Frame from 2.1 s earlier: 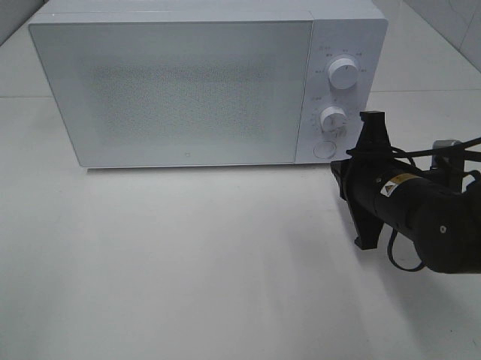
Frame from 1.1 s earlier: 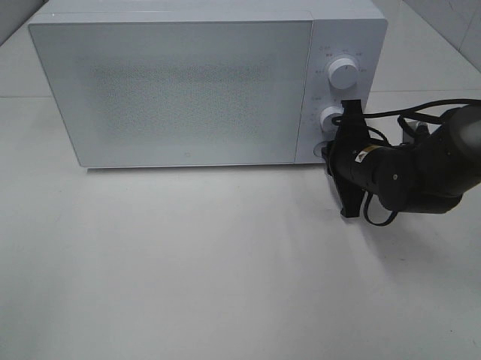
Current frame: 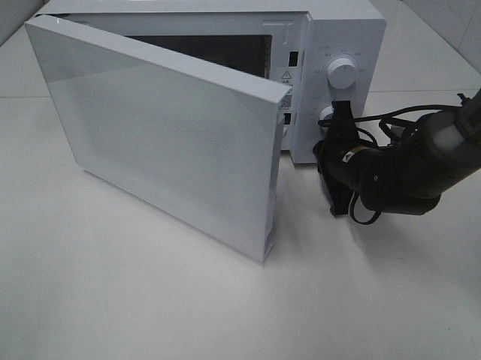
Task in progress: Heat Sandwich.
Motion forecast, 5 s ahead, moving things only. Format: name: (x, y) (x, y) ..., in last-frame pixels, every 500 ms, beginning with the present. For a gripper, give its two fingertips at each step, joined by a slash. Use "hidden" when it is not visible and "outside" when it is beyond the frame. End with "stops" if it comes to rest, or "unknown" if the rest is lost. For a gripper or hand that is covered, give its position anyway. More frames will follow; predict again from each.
white microwave door: (161, 135) (114, 166) (107, 169) stops
right gripper: (316, 147)/(318, 152) (316, 147)/(318, 152) (318, 147)/(319, 152) (331, 156)/(333, 161) (342, 175)/(344, 180) (347, 190)/(357, 202) (352, 203)/(370, 224) (368, 209)/(376, 227) (390, 238)/(392, 248) (399, 253)/(398, 259) (392, 228)/(392, 233)

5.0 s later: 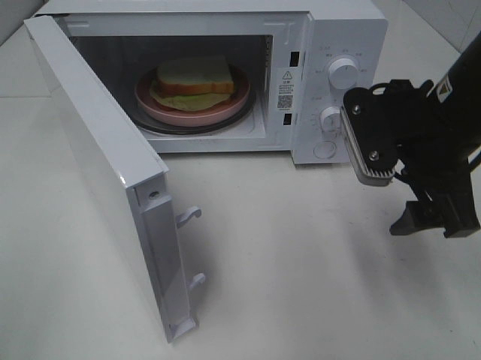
right gripper: (392, 228)/(392, 233) (364, 178)/(364, 183) (316, 156)/(316, 162) (284, 146)/(284, 151) (265, 144)/(265, 150) (248, 144)/(248, 150) (231, 142)/(231, 149) (216, 139)/(216, 146) (201, 126)/(201, 142) (197, 116)/(198, 139) (197, 120)/(198, 128)

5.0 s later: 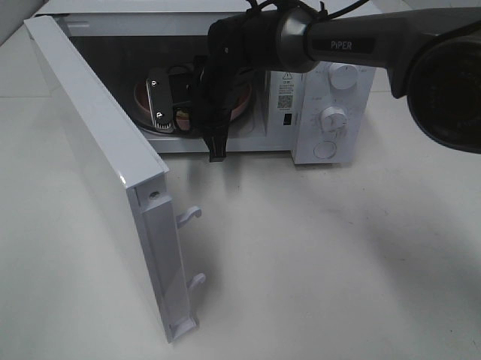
pink plate with sandwich: (192, 95) (193, 99) (194, 103) (195, 107) (196, 111) (208, 116) (234, 128) (265, 147) (296, 163) (349, 165) (424, 155)
right gripper: (197, 120)/(198, 128) (205, 122)/(205, 130) (213, 123)/(212, 131) (222, 125)/(220, 133) (231, 130)/(229, 138) (254, 136)/(250, 145) (287, 153)/(281, 163) (319, 175)/(313, 188) (347, 205)/(335, 226) (394, 211)/(386, 234) (454, 194)/(450, 211)

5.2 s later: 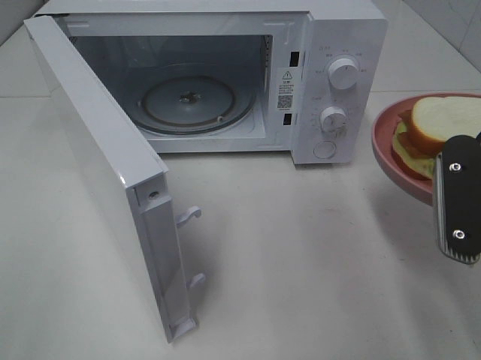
pink plate with sandwich: (453, 151) hidden hidden hidden hidden hidden hidden (479, 241) (479, 228) (478, 222) (478, 220)
right gripper: (478, 187)/(476, 202) outside outside outside outside outside outside (476, 238)/(469, 249) (476, 221)/(454, 236) (479, 206)/(458, 222) outside

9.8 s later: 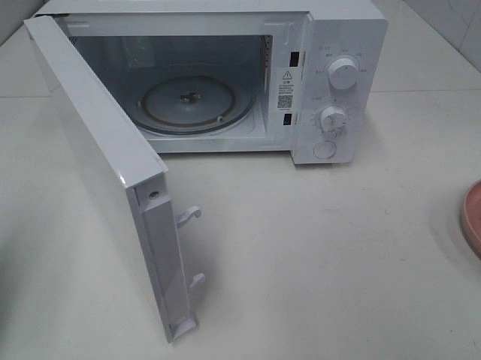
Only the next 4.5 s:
white microwave door: (107, 169) (107, 169) (107, 169) (148, 142) (172, 113) (178, 100) (178, 98) (179, 95) stops
left gripper: outside outside (30, 129)/(34, 137) (94, 112)/(98, 120) (151, 95)/(155, 102) (192, 82)/(197, 89) (226, 74)/(231, 79) (256, 76)/(261, 82) (274, 75)/(279, 80) (275, 75)/(280, 80)

